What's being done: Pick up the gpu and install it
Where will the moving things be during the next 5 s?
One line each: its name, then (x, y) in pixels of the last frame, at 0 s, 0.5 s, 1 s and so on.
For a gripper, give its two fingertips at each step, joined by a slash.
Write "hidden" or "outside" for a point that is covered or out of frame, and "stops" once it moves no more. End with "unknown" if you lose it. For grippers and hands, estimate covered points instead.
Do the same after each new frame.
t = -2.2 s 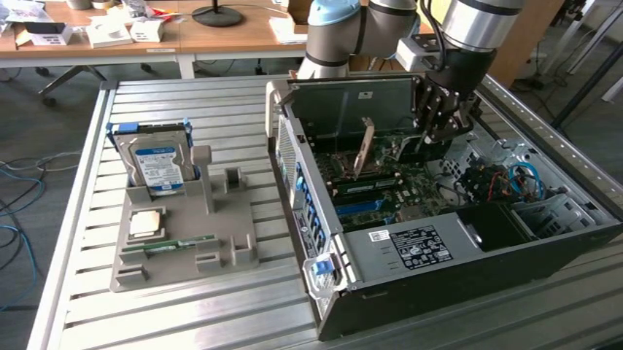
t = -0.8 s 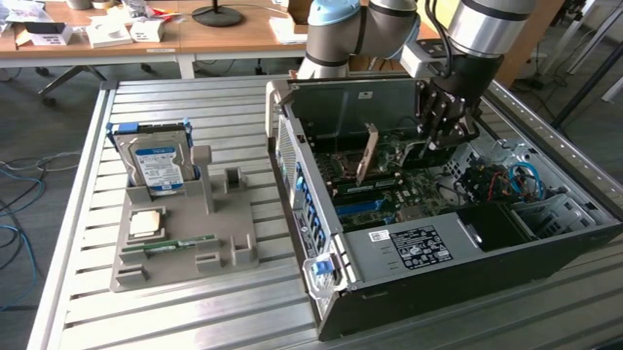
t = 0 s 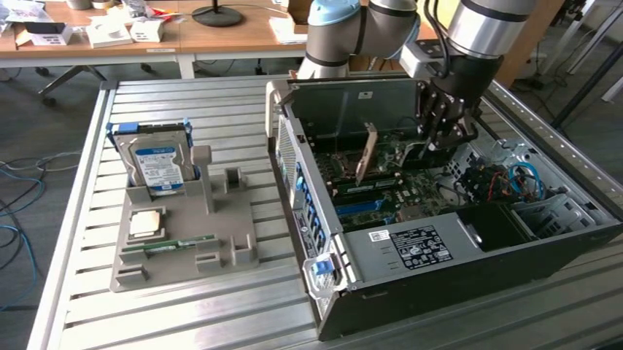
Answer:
graphics card: (409, 154) (406, 156) (404, 159) (401, 160) (397, 161) (393, 162) (390, 163) (387, 163) (387, 165) (386, 168) (385, 170)
robot gripper: (433, 149)/(429, 141) (430, 152)/(427, 144) (428, 155)/(424, 147) (426, 156)/(422, 148) (421, 157)/(417, 149) (418, 158)/(414, 150) (414, 159)/(410, 151) (411, 159)/(407, 152) (409, 162)/(406, 154) (408, 164)/(404, 156) (407, 167)/(403, 159)

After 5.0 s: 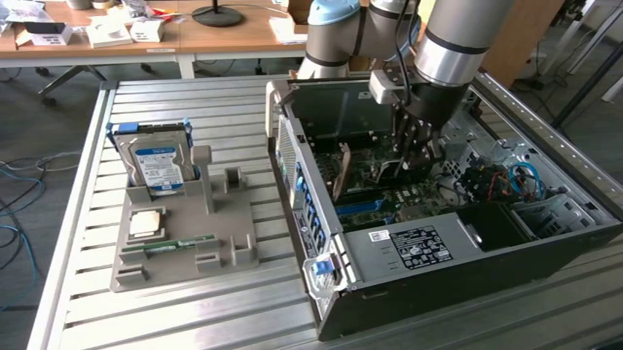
graphics card: (385, 170) (385, 172) (386, 173) (386, 175) (385, 176) (383, 177) (380, 178) (378, 179) stops
robot gripper: (407, 167)/(403, 159) (407, 169)/(403, 161) (407, 170)/(403, 163) (408, 172)/(404, 164) (406, 173)/(402, 165) (404, 174)/(400, 166) (401, 175)/(397, 167) (398, 176)/(394, 168) stops

